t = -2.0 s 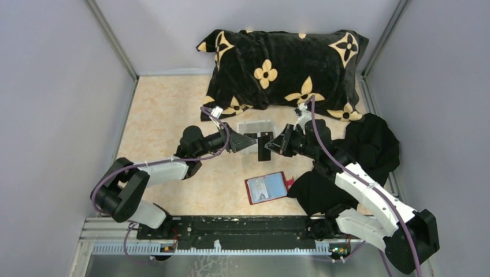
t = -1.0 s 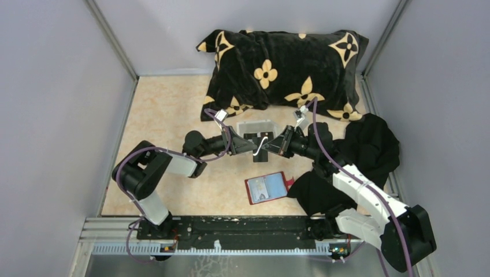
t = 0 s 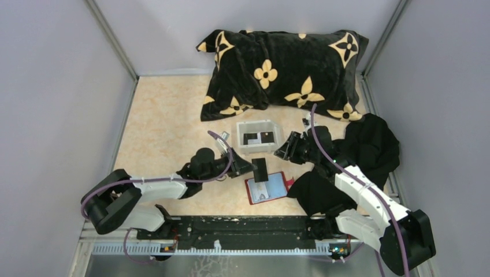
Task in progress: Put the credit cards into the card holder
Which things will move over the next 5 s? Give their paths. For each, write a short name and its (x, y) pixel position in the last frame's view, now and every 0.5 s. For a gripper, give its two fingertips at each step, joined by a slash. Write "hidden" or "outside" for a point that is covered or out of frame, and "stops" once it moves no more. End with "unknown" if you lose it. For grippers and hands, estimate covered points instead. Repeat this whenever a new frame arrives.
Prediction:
black credit card: (260, 170) (258, 182) (258, 187) (257, 184) (262, 187) stops
robot's left gripper: (257, 166)/(257, 166) (256, 180)/(256, 180) (255, 184)/(255, 184) (254, 181)/(254, 181) (260, 185)/(260, 185) (262, 188)/(262, 188) (262, 187)/(262, 187) stops
robot's right gripper: (276, 152)/(282, 154) (285, 166)/(285, 166) (282, 182)/(283, 182) (274, 182)/(274, 182) (282, 180)/(282, 180) (286, 180)/(286, 180) stops

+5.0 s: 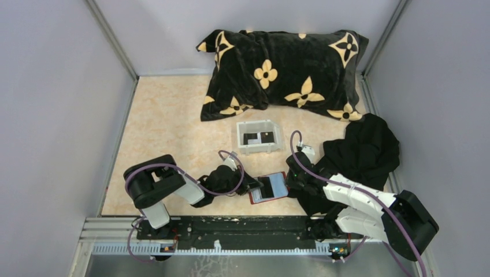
black credit card: (266, 187) (266, 184) (267, 186) (271, 188) (270, 190) (270, 189) (274, 188) (277, 187) (279, 186) (274, 177) (269, 172)
red card holder: (269, 187) (269, 187) (269, 187) (270, 191) (270, 191) (270, 191) (270, 191) (270, 191) (270, 191) (266, 182) (261, 174)
robot's left gripper: (263, 184)/(263, 184) (263, 181)/(263, 181) (265, 183)/(265, 183) (269, 186)/(269, 186) (263, 187)/(266, 185) (262, 188)/(267, 186) (266, 189)/(270, 188) (270, 189)/(274, 188) (272, 188)/(276, 187) (267, 178)/(270, 177) (255, 160)/(258, 159)
robot's right gripper: (286, 180)/(286, 180) (286, 180)/(286, 180) (286, 180)/(286, 180) (286, 180)/(286, 180) (286, 180)/(286, 180) (286, 180)/(286, 180) (286, 180)/(286, 180) (286, 180)/(286, 180) (286, 180)/(286, 180) (281, 173)/(281, 173) (272, 165)/(272, 165)

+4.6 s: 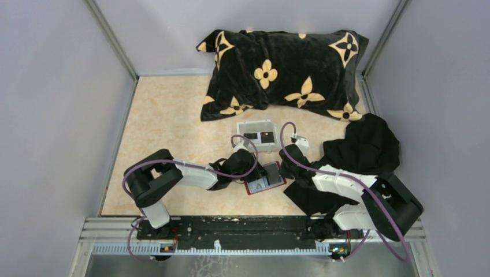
black credit card: (273, 174) (267, 171) (263, 168) stops
red card holder: (265, 178) (259, 173) (254, 168) stops
white card with black stripe: (259, 138) (259, 138) (259, 138) (259, 138) (259, 137) (258, 136) (252, 138) stops
robot's left gripper: (265, 173)/(268, 172) (255, 161)/(258, 159) (249, 152)/(258, 149) (230, 130)/(243, 126) (236, 136)/(244, 134) (239, 133)/(240, 133) (236, 134)/(236, 134) stops
robot's right gripper: (280, 170)/(280, 170) (272, 165)/(272, 165) (273, 154)/(280, 154) (267, 129)/(278, 130) (266, 129)/(276, 129) (265, 128)/(274, 128) (256, 128)/(266, 129) (252, 135)/(263, 135) (255, 137)/(263, 137) (260, 134)/(262, 134) (267, 135)/(268, 135)

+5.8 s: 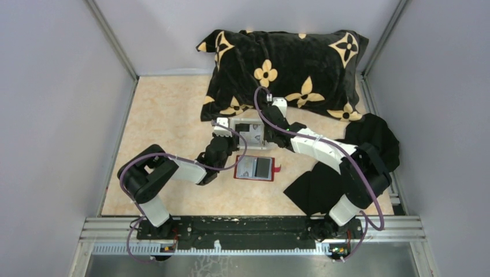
white card with black stripe: (255, 135) (262, 134) (264, 132) (264, 132) (260, 136) (257, 138) (256, 149) (254, 168) stops
robot's left gripper: (236, 131)/(236, 131) (236, 130)/(242, 131) (232, 118)/(245, 118) (245, 123)/(254, 125) (252, 132)/(256, 133) (254, 135)/(255, 135) (254, 134)/(254, 134) (252, 135)/(252, 135) (247, 139)/(250, 140) (246, 165)/(251, 166) (246, 163)/(251, 164)
robot's right gripper: (270, 133)/(270, 133) (269, 129)/(269, 129) (269, 125)/(270, 125) (268, 134)/(268, 134) (264, 137)/(264, 137) (261, 138)/(261, 139) (263, 138)/(264, 138) (264, 136)/(265, 136) (262, 151)/(269, 152) (263, 164)/(273, 163) (260, 167)/(269, 167)

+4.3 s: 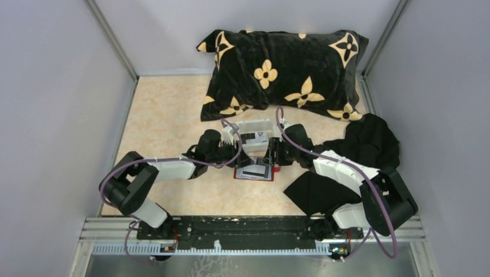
black credit card: (263, 168) (263, 168) (263, 168) (263, 168) (262, 168) (249, 169) (236, 170) stops
red card holder: (254, 168) (254, 168) (254, 168) (254, 168) (254, 168) (242, 172) (230, 175) stops
white card with black stripe: (254, 171) (254, 171) (254, 171) (252, 187) (247, 221) (246, 217) (246, 213) stops
black card with gold chip: (259, 165) (259, 165) (259, 165) (252, 179) (239, 210) stops
robot's left gripper: (248, 159)/(253, 161) (245, 164)/(250, 165) (247, 163)/(252, 164) (248, 164)/(252, 164) (251, 167)/(256, 167) (239, 170)/(247, 169) (225, 170)/(237, 169) (227, 156)/(239, 155) (225, 139)/(239, 136) (224, 160)/(234, 158) (230, 185)/(230, 185)
robot's right gripper: (263, 161)/(272, 161) (261, 166)/(271, 166) (259, 169)/(268, 169) (257, 168)/(265, 170) (255, 168)/(262, 170) (260, 171)/(268, 172) (259, 173)/(269, 170) (258, 167)/(267, 163) (252, 138)/(262, 135) (249, 168)/(257, 162) (252, 185)/(260, 180)

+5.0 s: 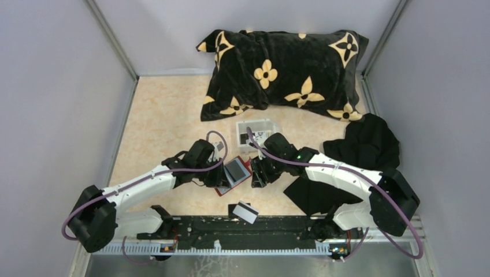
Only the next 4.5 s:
white card with black stripe: (246, 213) (246, 213) (246, 213) (247, 212) (250, 212) (252, 209) (256, 208) (260, 207) (266, 202) (267, 201)
black card with gold chip: (239, 210) (239, 210) (239, 210) (240, 210) (243, 210) (247, 210) (252, 209) (256, 208) hidden hidden
robot's left gripper: (230, 186)/(231, 186) (228, 201)/(228, 201) (226, 209)/(226, 209) (227, 211)/(227, 211) (233, 211)/(233, 211) (240, 211)/(240, 211) (247, 209)/(247, 209) (252, 207)/(252, 207) (263, 193)/(263, 193) (267, 189)/(267, 189)
robot's right gripper: (252, 185)/(260, 180) (253, 189)/(260, 185) (253, 198)/(260, 193) (254, 203)/(261, 198) (257, 207)/(264, 204) (263, 210)/(270, 207) (264, 212)/(271, 210) (265, 216)/(272, 215) (265, 214)/(273, 214) (265, 211)/(272, 212)

